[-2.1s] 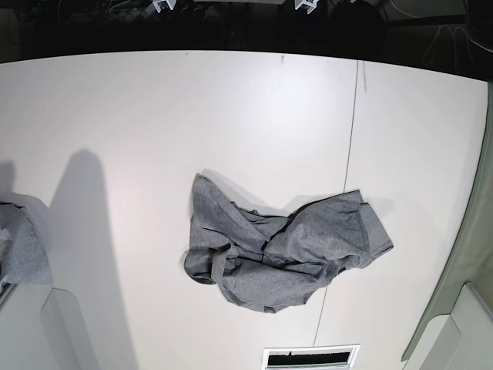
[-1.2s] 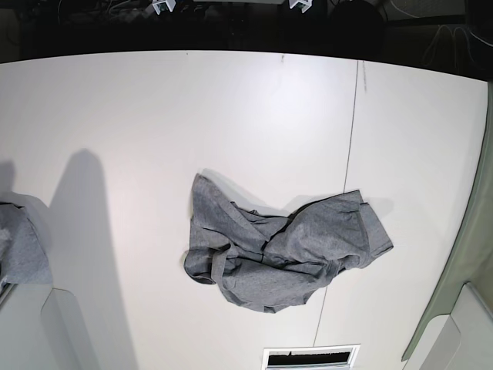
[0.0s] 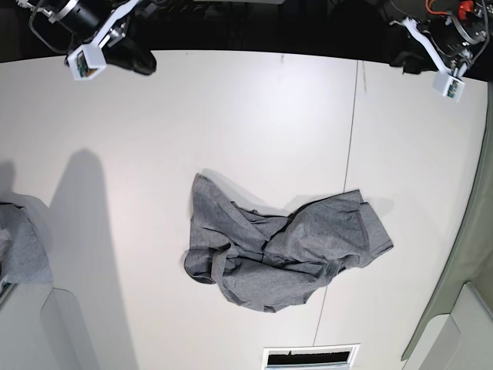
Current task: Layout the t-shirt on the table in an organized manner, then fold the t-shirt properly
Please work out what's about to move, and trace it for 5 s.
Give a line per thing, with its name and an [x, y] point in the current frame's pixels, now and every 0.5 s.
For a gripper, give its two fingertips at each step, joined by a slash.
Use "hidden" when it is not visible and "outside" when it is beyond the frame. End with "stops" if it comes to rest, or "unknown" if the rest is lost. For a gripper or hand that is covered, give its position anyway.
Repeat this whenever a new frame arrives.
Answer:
grey t-shirt: [282, 247] [282, 247] [281, 245] [294, 243] [308, 242] [296, 224] [279, 209] [285, 222] [280, 226] [248, 191] [211, 166]
robot's left gripper: [401, 76]/[385, 68] [401, 198]/[377, 184] [375, 245]/[353, 243] [375, 256]/[374, 256] [427, 336]/[426, 335] [414, 266]/[413, 265] [387, 254]/[386, 253] [394, 299]/[393, 298] outside [80, 241]/[80, 238] [82, 258]/[70, 217]
robot's right gripper: [152, 69]/[151, 69] [159, 191]/[141, 192] [199, 226]/[176, 223] [206, 247]/[205, 247] [161, 292]/[159, 292] [162, 245]/[161, 245] [157, 173]/[154, 174] [184, 230]/[159, 232] [223, 176]/[223, 176] [298, 153]/[297, 153] [311, 143]/[292, 153]

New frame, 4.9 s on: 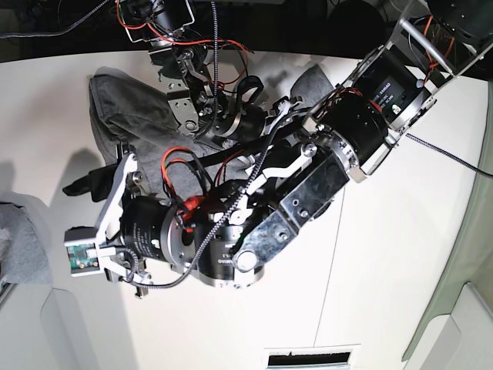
grey t-shirt: [210, 163] [214, 174] [214, 174] [214, 174] [214, 174] [220, 177] [241, 197] [262, 216] [261, 198] [240, 168] [240, 168]
robot's left gripper: [64, 223]/[58, 180] [213, 344]/[190, 316] [288, 291]/[267, 267] [313, 206]/[293, 184] [316, 184]/[298, 162] [298, 168]/[293, 161] [339, 205]/[338, 204] [374, 291]/[374, 290] [320, 148]/[320, 147] [309, 141]/[303, 117] [352, 167]/[341, 150]
robot's right gripper: [311, 143]/[293, 152] [325, 178]/[304, 193] [179, 220]/[155, 223] [133, 174]/[115, 169] [144, 174]/[132, 171] [142, 171]/[140, 171] [125, 190]/[124, 190] [127, 194]/[125, 193] [113, 193]/[112, 193] [121, 198]/[108, 195] [153, 213]/[138, 215]

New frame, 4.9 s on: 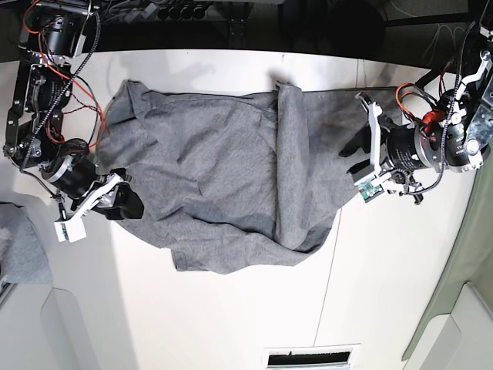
grey t-shirt: [240, 168] [240, 168] [244, 165] [245, 164] [245, 164] [247, 163] [253, 159] [253, 155] [253, 153] [248, 150] [231, 144]
robot's left gripper: [340, 166]/[330, 148] [393, 173]/[381, 166] [376, 151]/[365, 146] [370, 147]/[369, 147] [370, 147]/[369, 147] [370, 147]/[369, 146] [402, 165]/[401, 165] [403, 165]/[402, 164] [421, 192]/[414, 188] [413, 184]/[413, 184] [401, 135]/[401, 135]
robot's right gripper: [139, 221]/[125, 221] [195, 184]/[172, 194] [223, 158]/[202, 170] [231, 163]/[212, 176] [249, 176]/[228, 190] [235, 168]/[234, 169] [227, 152]/[227, 152] [196, 48]/[190, 54] [134, 164]/[103, 173] [118, 164]/[116, 164] [65, 164]/[63, 164]

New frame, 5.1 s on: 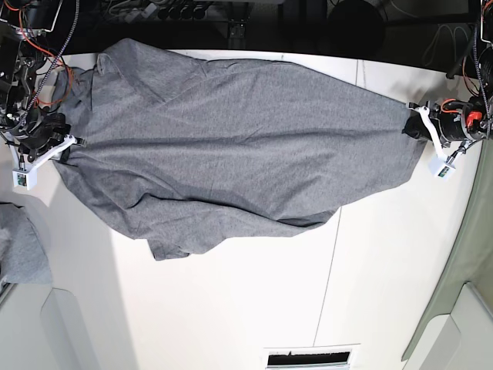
grey t-shirt: [228, 143] [228, 143] [226, 143] [219, 139] [216, 132] [216, 135] [217, 137] [216, 137] [208, 131] stops
robot's left gripper: [402, 133]/[401, 132] [394, 158]/[388, 154] [353, 151]/[353, 151] [329, 111]/[328, 110] [326, 146]/[325, 145] [322, 142]/[321, 141] [327, 132]/[327, 132] [336, 157]/[336, 157] [340, 169]/[339, 168] stops
robot's right gripper: [64, 165]/[55, 163] [64, 209]/[46, 204] [165, 203]/[165, 203] [197, 141]/[197, 141] [226, 234]/[211, 239] [295, 226]/[274, 239] [291, 248]/[290, 248] [316, 216]/[315, 216] [252, 112]/[251, 113] [282, 222]/[253, 238] [302, 180]/[280, 195]

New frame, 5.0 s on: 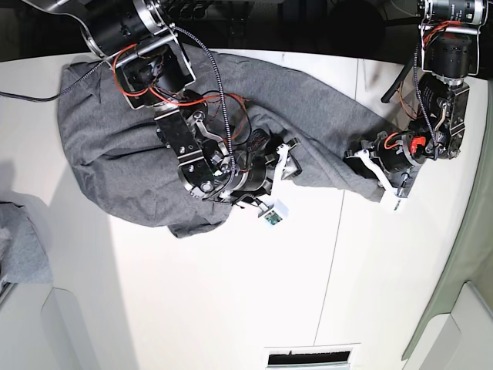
grey t-shirt: [208, 129] [211, 130] [214, 131] [216, 135] [219, 139] [222, 144] [222, 144] [235, 142] [243, 142] stops
robot's left gripper: [339, 166]/[338, 166] [340, 161]/[340, 161] [342, 141]/[341, 140] [341, 138]/[340, 138] [340, 138]/[340, 138] [337, 124]/[337, 124] [337, 119]/[337, 119] [357, 135]/[354, 132] [366, 229]/[353, 223] [341, 206]/[329, 200] [340, 192]/[327, 186]
robot's right gripper: [302, 180]/[280, 195] [307, 212]/[305, 213] [271, 329]/[270, 329] [281, 226]/[258, 236] [287, 196]/[286, 197] [271, 313]/[270, 314] [279, 240]/[247, 257] [249, 185]/[249, 185] [267, 177]/[266, 178] [263, 166]/[263, 167] [263, 166]/[263, 166]

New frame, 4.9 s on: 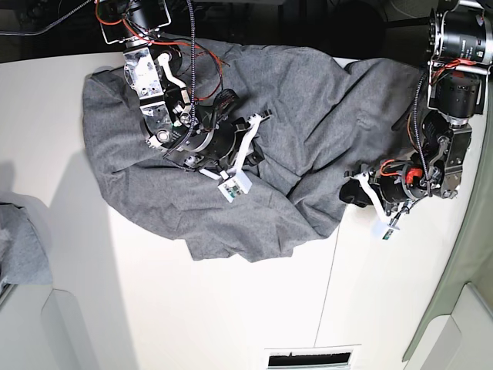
grey t-shirt: [243, 142] [246, 144] [262, 153] [260, 156] [243, 164] [226, 172] [219, 176] [219, 176] [222, 174] [238, 164] [239, 163]
robot's left gripper: [345, 198]/[333, 193] [347, 217]/[346, 217] [381, 271]/[379, 270] [385, 285]/[365, 274] [368, 219]/[355, 213] [360, 168]/[348, 162] [376, 142]/[364, 135] [359, 162]/[347, 154] [341, 141]/[329, 133] [385, 115]/[374, 108] [386, 114]/[374, 107]
robot's right gripper: [263, 166]/[263, 167] [263, 165]/[263, 166] [259, 155]/[259, 155] [258, 156]/[258, 156] [189, 238]/[189, 238] [225, 213]/[208, 216] [159, 255]/[137, 253] [127, 221]/[127, 221] [117, 210]/[117, 210] [80, 205]/[80, 205] [123, 212]/[122, 212]

